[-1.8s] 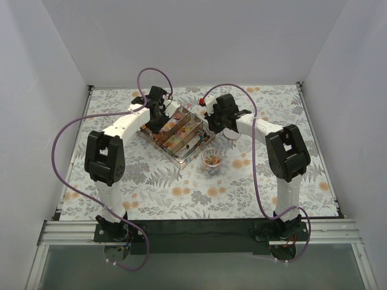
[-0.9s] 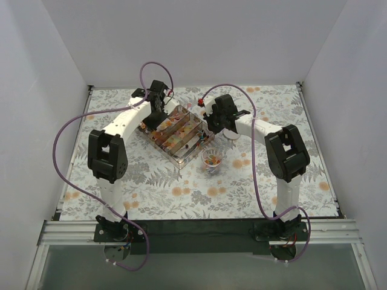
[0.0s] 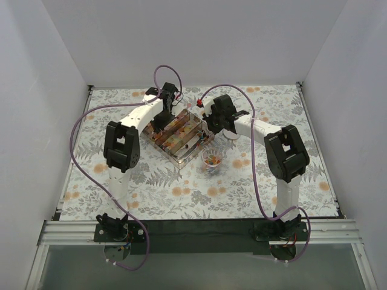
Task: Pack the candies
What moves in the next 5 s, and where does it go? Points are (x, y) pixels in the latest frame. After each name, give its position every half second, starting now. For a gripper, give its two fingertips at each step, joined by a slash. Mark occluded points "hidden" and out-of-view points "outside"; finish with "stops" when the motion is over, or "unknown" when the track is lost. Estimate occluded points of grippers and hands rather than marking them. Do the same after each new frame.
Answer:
robot's left gripper: (157, 132)/(158, 133) (162, 128)/(163, 130) stops

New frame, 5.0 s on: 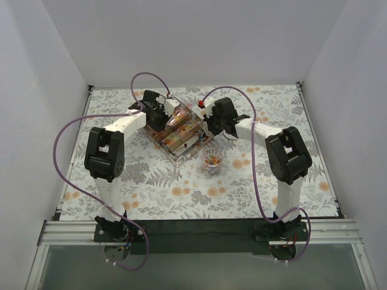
metal scoop: (171, 120) (171, 121) (171, 121) (171, 120) (169, 119) (172, 123) (181, 138) (190, 154) (196, 161) (203, 165) hidden
robot's left gripper: (163, 128)/(165, 129) (164, 129)/(166, 130) (164, 131)/(165, 132) (163, 131)/(164, 132) (161, 127)/(163, 128) (158, 126)/(160, 128) (170, 144)/(171, 146) (173, 163)/(174, 165) (179, 164)/(180, 166) (185, 165)/(186, 167) (189, 167)/(190, 169)
robot's right gripper: (208, 129)/(208, 129) (208, 129)/(208, 129) (207, 130)/(208, 129) (205, 129)/(211, 124) (210, 132)/(218, 125) (221, 135)/(231, 127) (235, 145)/(249, 140) (239, 153)/(253, 148) (240, 156)/(254, 152) (242, 159)/(256, 155) (242, 160)/(256, 156)

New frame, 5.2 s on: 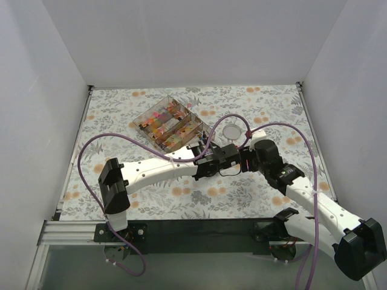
metal scoop: hidden hidden hidden hidden hidden hidden (205, 164) (202, 162) (194, 152) (178, 133) (169, 123)
robot's left gripper: (190, 165)/(190, 167) (185, 158)/(186, 160) (187, 158)/(187, 160) (187, 159)/(187, 162) (187, 159)/(188, 162) (184, 158)/(184, 160) (181, 164)/(182, 166) (191, 162)/(192, 164) (190, 161)/(192, 163) (161, 136)/(163, 137) (155, 124)/(157, 126)
robot's right gripper: (241, 161)/(255, 156) (239, 161)/(252, 156) (239, 164)/(252, 160) (239, 163)/(252, 159) (239, 164)/(253, 160) (238, 164)/(251, 160) (225, 145)/(238, 139) (212, 151)/(222, 146) (211, 153)/(221, 148) (213, 144)/(223, 139) (215, 150)/(226, 145)

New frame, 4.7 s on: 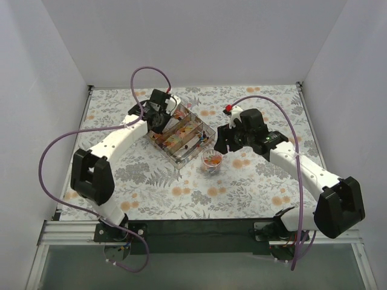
robot's left gripper: (156, 127)/(158, 129) (158, 126)/(159, 127) (155, 129)/(157, 131) (150, 127)/(151, 129) (152, 128)/(152, 130) (154, 129)/(155, 130) (154, 128)/(155, 130) (158, 125)/(159, 127) (162, 126)/(163, 128) (164, 129)/(165, 130) (164, 130)/(166, 132)
robot's right gripper: (214, 148)/(225, 143) (216, 151)/(227, 146) (216, 154)/(226, 149) (216, 153)/(227, 148) (216, 143)/(227, 138) (209, 130)/(216, 125) (209, 128)/(209, 128) stops

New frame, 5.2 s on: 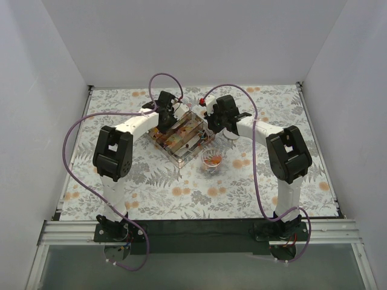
clear divided candy tray: (174, 130) (175, 131) (176, 132) (180, 134) stops
metal scoop: (174, 124) (174, 124) (174, 124) (177, 126) (180, 123) (180, 122) (189, 146) (198, 161) (203, 162) (207, 163) hidden
robot's left gripper: (164, 131)/(166, 132) (164, 132)/(166, 133) (167, 129)/(168, 130) (168, 132)/(169, 133) (170, 127)/(171, 128) (168, 127)/(170, 129) (178, 149)/(179, 151) (182, 162)/(183, 164) (187, 162)/(188, 164) stops
robot's right gripper: (209, 127)/(209, 127) (209, 127)/(209, 127) (208, 128)/(210, 127) (207, 124)/(215, 118) (209, 123)/(218, 116) (217, 128)/(229, 121) (231, 142)/(244, 136) (235, 149)/(249, 143) (236, 153)/(250, 147) stops

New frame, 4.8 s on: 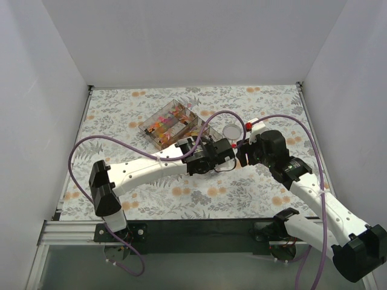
clear divided candy tray: (180, 135) (180, 135) (180, 135) (180, 135) (180, 135) (180, 135) (177, 134) (170, 131) (141, 126) (132, 126) (132, 126)
small clear jar: hidden hidden hidden (212, 161) (212, 161) (212, 161) (215, 163) (221, 165) stops
robot's left gripper: (188, 159)/(188, 161) (186, 157)/(187, 159) (209, 159)/(210, 161) (235, 163)/(236, 164) (235, 144)/(248, 151) (202, 112)/(218, 117) (175, 132)/(187, 136) (178, 132)/(179, 132) (138, 124)/(139, 124) (128, 121)/(136, 121) (132, 108)/(145, 105)
robot's right gripper: (237, 154)/(250, 148) (237, 155)/(250, 149) (255, 143)/(274, 141) (274, 141)/(295, 144) (275, 146)/(296, 148) (269, 145)/(290, 147) (261, 144)/(281, 145) (258, 144)/(278, 144) (250, 144)/(269, 143) (243, 131)/(255, 130) (237, 133)/(244, 132)

